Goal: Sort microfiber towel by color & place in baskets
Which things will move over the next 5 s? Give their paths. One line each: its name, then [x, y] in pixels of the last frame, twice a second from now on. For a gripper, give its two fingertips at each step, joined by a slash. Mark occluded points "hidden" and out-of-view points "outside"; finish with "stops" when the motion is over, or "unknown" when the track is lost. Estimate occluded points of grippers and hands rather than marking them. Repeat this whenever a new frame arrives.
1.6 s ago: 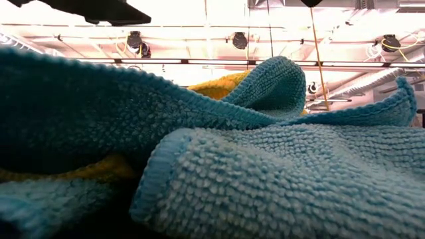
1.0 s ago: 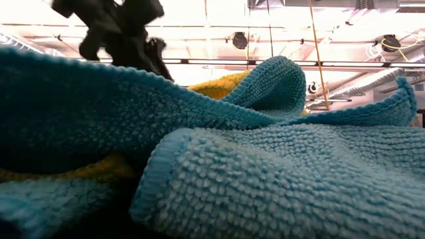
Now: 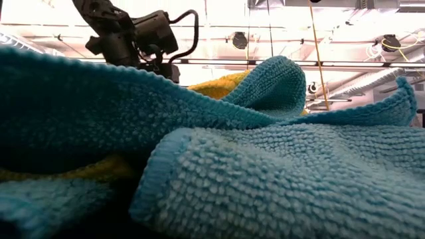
yellow microfiber towel: hidden hidden [209, 54] [184, 48] [198, 47] [246, 48] [306, 65] hidden hidden hidden hidden
robot's left gripper: [161, 130]/[160, 131] [194, 59]/[194, 59] outside outside outside outside [199, 26]/[186, 27] [197, 34]/[183, 32] [195, 38]/[179, 35] [199, 32]/[185, 29] [199, 33]/[185, 30]
robot's right gripper: outside outside/[281, 9] [237, 6]/[236, 20] [196, 44]/[202, 52] [195, 46]/[195, 46] [251, 39]/[251, 39] [315, 52]/[315, 52] [332, 81]/[332, 81] [340, 122]/[340, 122] [345, 142]/[345, 142] [339, 134]/[344, 132]

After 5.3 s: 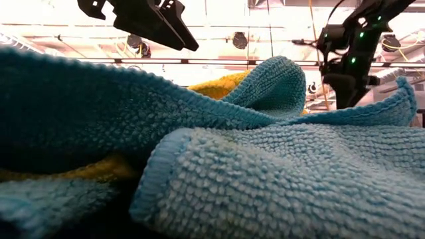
robot's left gripper: [199, 33]/[185, 29] [203, 34]/[191, 31] [199, 38]/[187, 35] [197, 42]/[184, 39] [200, 51]/[189, 48] [206, 104]/[195, 108] [205, 116]/[197, 118] [209, 123]/[207, 124] [222, 59]/[222, 59] [233, 15]/[233, 15] outside
robot's right gripper: [339, 113]/[346, 112] [338, 116]/[338, 116] [338, 144]/[338, 144] [332, 126]/[332, 126] [320, 95]/[323, 99] [314, 48]/[307, 66] [308, 30]/[299, 50] [308, 24]/[298, 44] [304, 3]/[288, 28] [253, 14]/[242, 36] [241, 18]/[234, 37]

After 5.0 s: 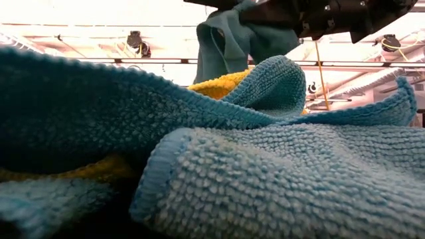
green microfiber towel: [238, 46] [260, 40] [282, 34] [310, 27] [412, 13] hidden hidden hidden hidden hidden hidden
robot's left gripper: outside outside outside outside outside [192, 11]/[173, 5] stops
robot's right gripper: [241, 18]/[234, 37] [238, 14]/[232, 33] [237, 16]/[237, 17] outside outside outside outside outside outside outside outside

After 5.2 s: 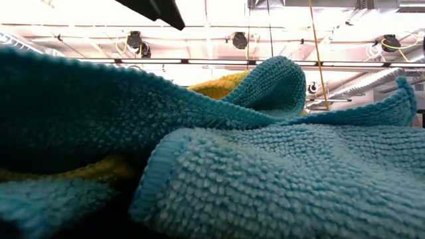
teal-green microfiber towel: [133, 113] [133, 113] [133, 113] [129, 112] [126, 63] [117, 69] [116, 119] [116, 119] [118, 115] [107, 66] [67, 62]
yellow microfiber towel: [179, 119] [179, 119] [179, 119] [175, 116] [151, 77] [148, 71] [166, 100] [166, 100] [167, 97] [149, 73] [146, 66]
robot's left gripper: [185, 11]/outside [157, 44]/[120, 23] [128, 81]/[63, 53] [115, 120]/[81, 118] outside outside outside [120, 75]/[80, 71] [122, 72]/[121, 72] outside outside

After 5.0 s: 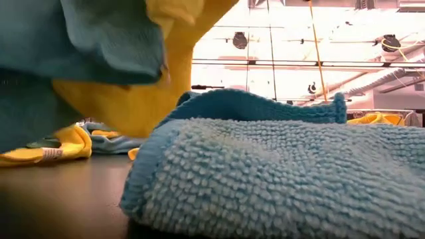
teal-green microfiber towel: [66, 61] [70, 72] [66, 80] [66, 82] [80, 88] [132, 101] [147, 97] [149, 97] [131, 81] [94, 57] [108, 48]
yellow microfiber towel: [146, 66] [146, 68] [141, 73] [146, 76] [164, 80] [216, 85] [232, 91] [236, 93] [225, 89] [244, 92] [252, 94]
robot's left gripper: outside outside outside outside outside outside [162, 24]/[128, 2] [151, 78]/[138, 75] [126, 29]/[125, 29] outside outside
robot's right gripper: outside [234, 8]/[224, 21] [235, 25]/[229, 30] [222, 2]/[209, 27] [226, 48]/[225, 48] [302, 71]/[302, 71] [306, 73]/[306, 73] [305, 73]/[305, 73] [304, 74]/[303, 74] [318, 84]/[318, 84] [323, 63]/[294, 74]

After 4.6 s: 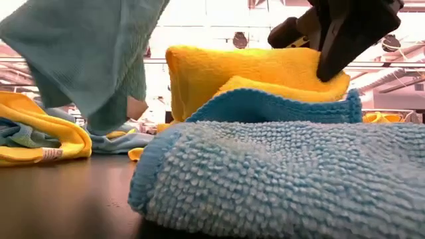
teal-green microfiber towel: [86, 52] [114, 46] [141, 41] [151, 35] [161, 29] [245, 20] [347, 11] hidden hidden hidden hidden
robot's left gripper: outside outside outside outside outside outside outside outside [200, 8]/outside outside outside
robot's right gripper: [317, 77]/[317, 77] [321, 47]/[284, 64] outside outside outside outside outside outside outside outside outside

